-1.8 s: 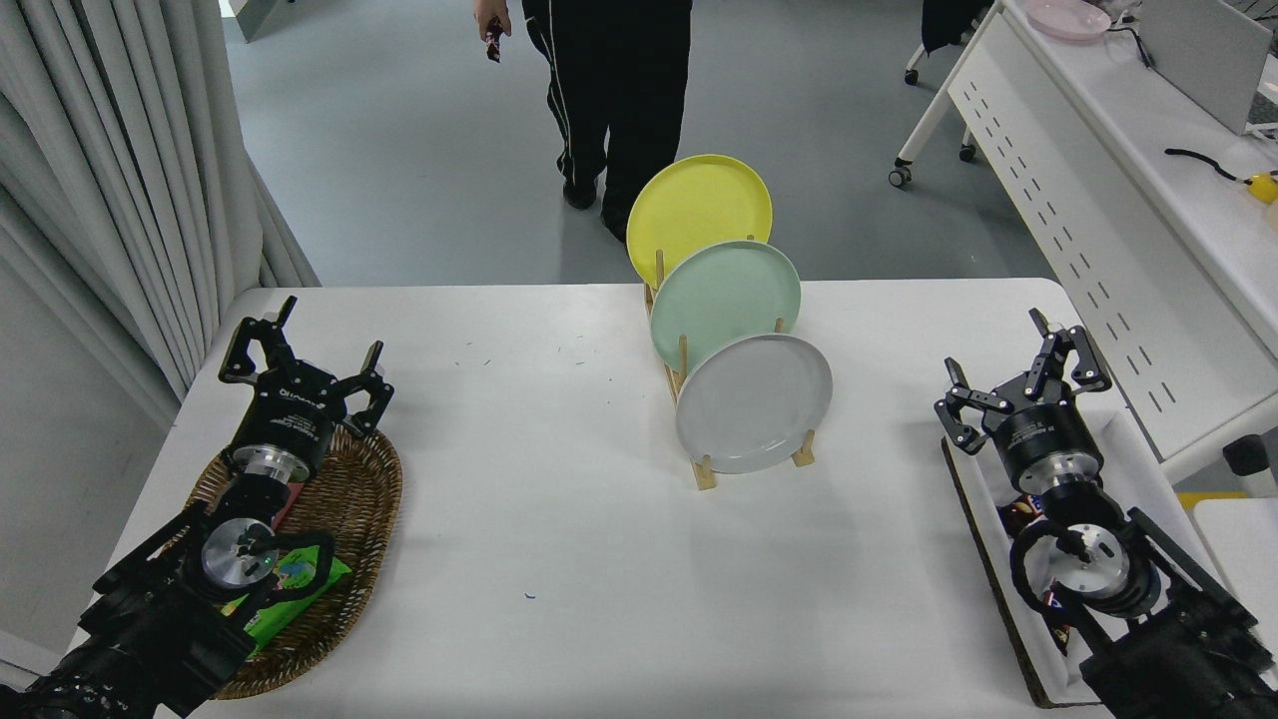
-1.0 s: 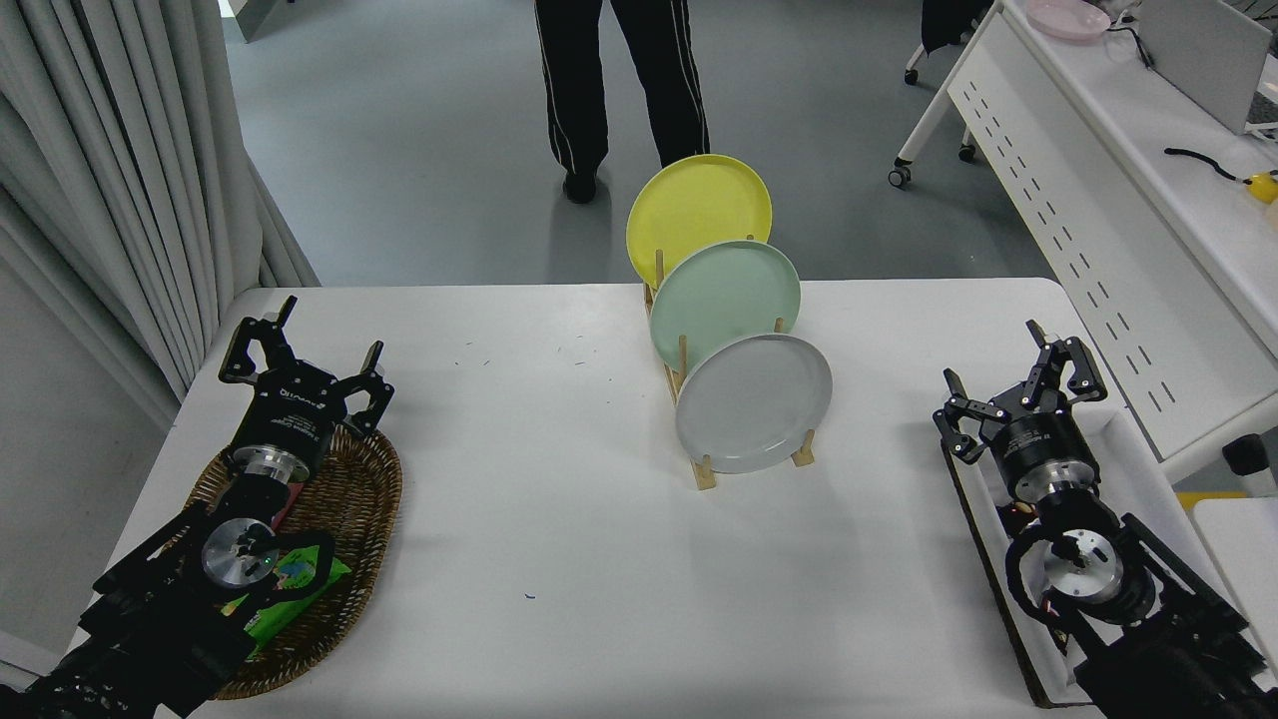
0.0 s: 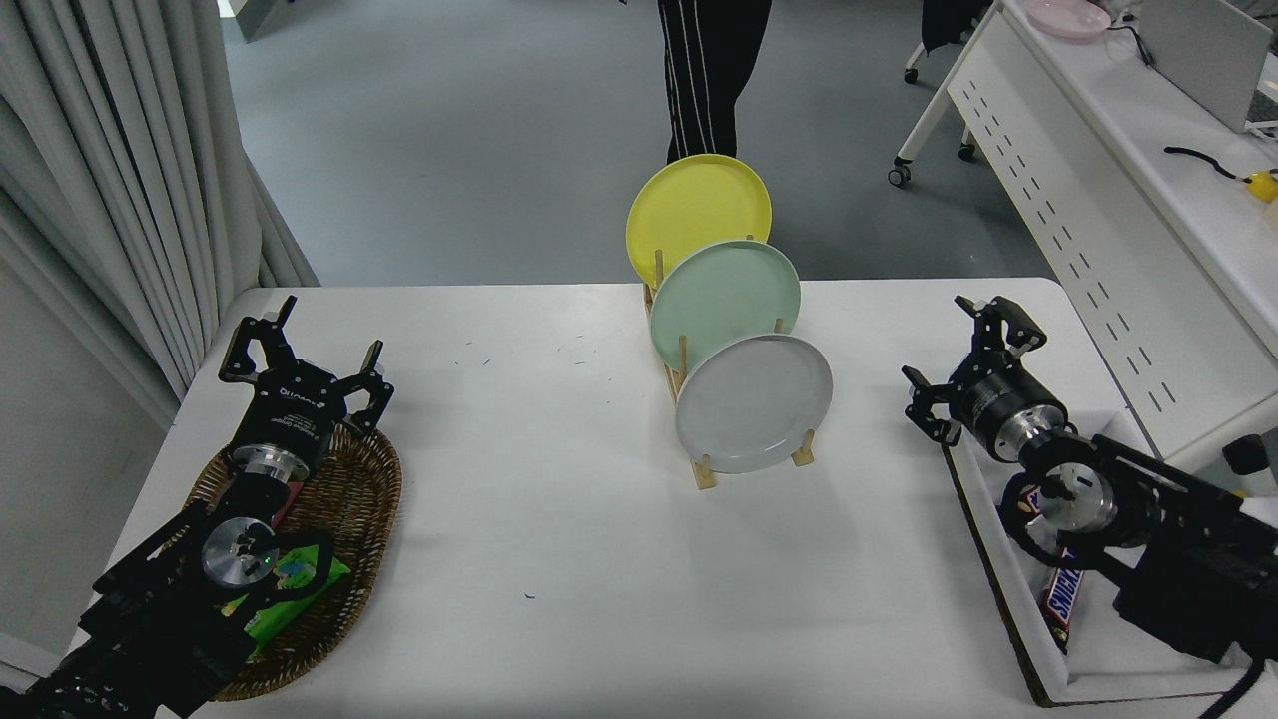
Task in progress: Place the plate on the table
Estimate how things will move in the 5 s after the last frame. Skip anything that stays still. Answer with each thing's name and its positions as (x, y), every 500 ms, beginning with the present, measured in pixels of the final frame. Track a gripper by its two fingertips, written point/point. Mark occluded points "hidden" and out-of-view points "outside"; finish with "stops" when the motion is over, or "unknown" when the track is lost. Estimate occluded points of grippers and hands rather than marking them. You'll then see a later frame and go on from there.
robot's right gripper: (976, 290)/(926, 355) (937, 278)/(904, 357) (870, 289)/(850, 371) (815, 281)/(801, 363) (789, 285)/(772, 366) (787, 287)/(774, 353) (780, 298)/(771, 347) (776, 314)/(773, 338) (776, 315)/(774, 329) (775, 321)/(775, 321) (779, 318)/(779, 318)

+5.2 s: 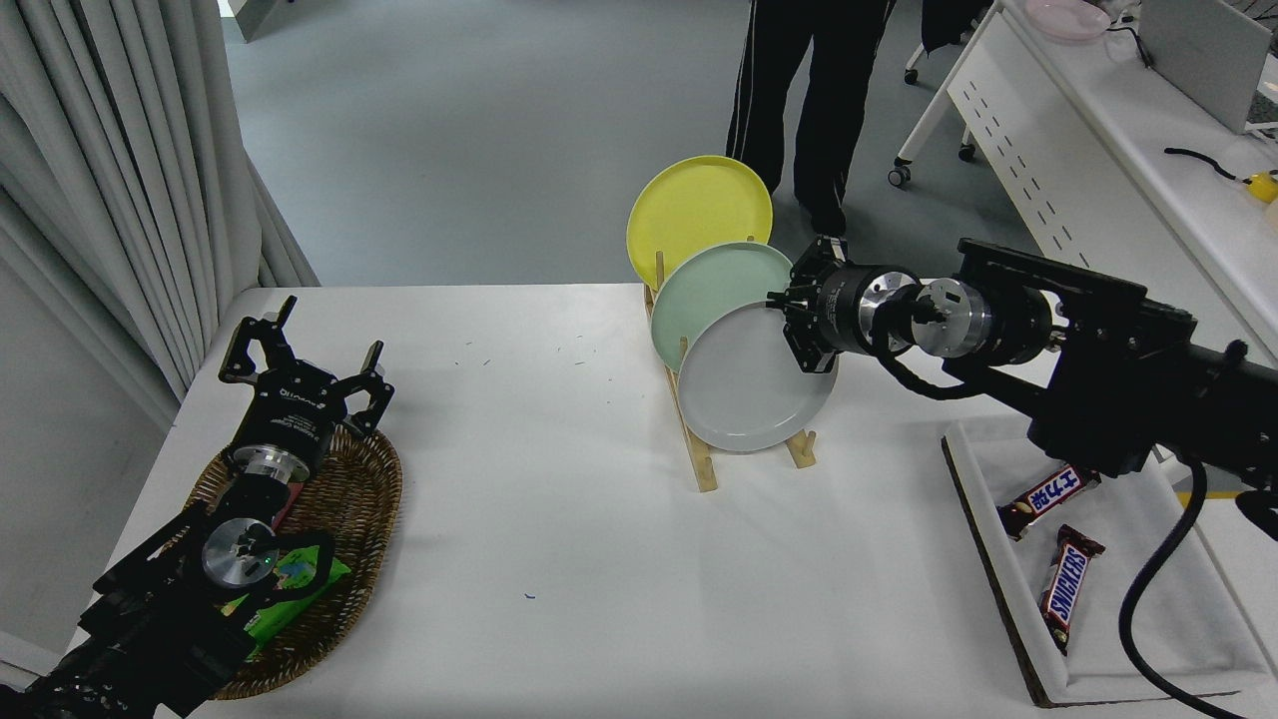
grey plate: (757, 377) (729, 330) (694, 437) (686, 528) (685, 581) (683, 604) stops
robot's right gripper: (783, 291)/(783, 291) (777, 245)/(777, 245) (756, 349)/(756, 349) (744, 469)/(744, 469) (749, 531)/(749, 531) (752, 549)/(752, 549) (747, 557)/(747, 557) (741, 557)/(741, 557) (744, 554)/(744, 554) (769, 536)/(734, 567) (773, 519)/(726, 564)

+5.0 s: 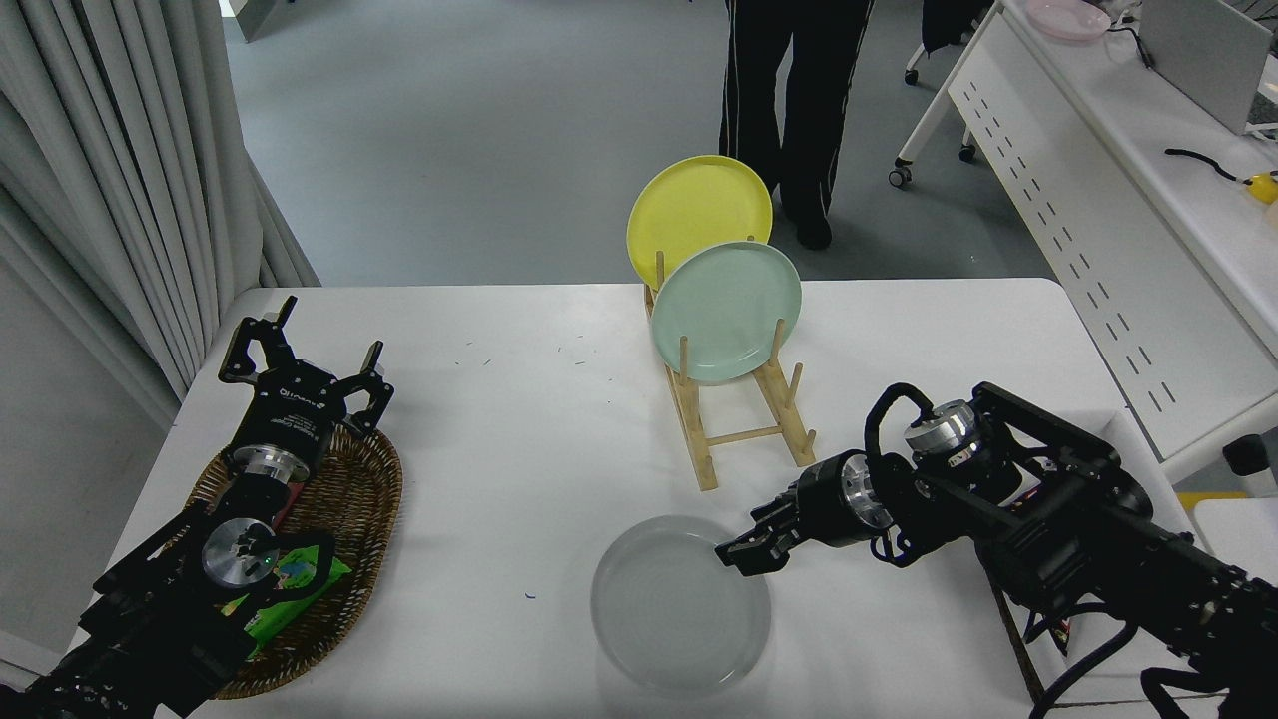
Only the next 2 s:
robot's right gripper: (773, 519)/(726, 564) (700, 439)/(662, 503) (722, 263)/(669, 336) (907, 158)/(827, 220) (1007, 257)/(926, 304)

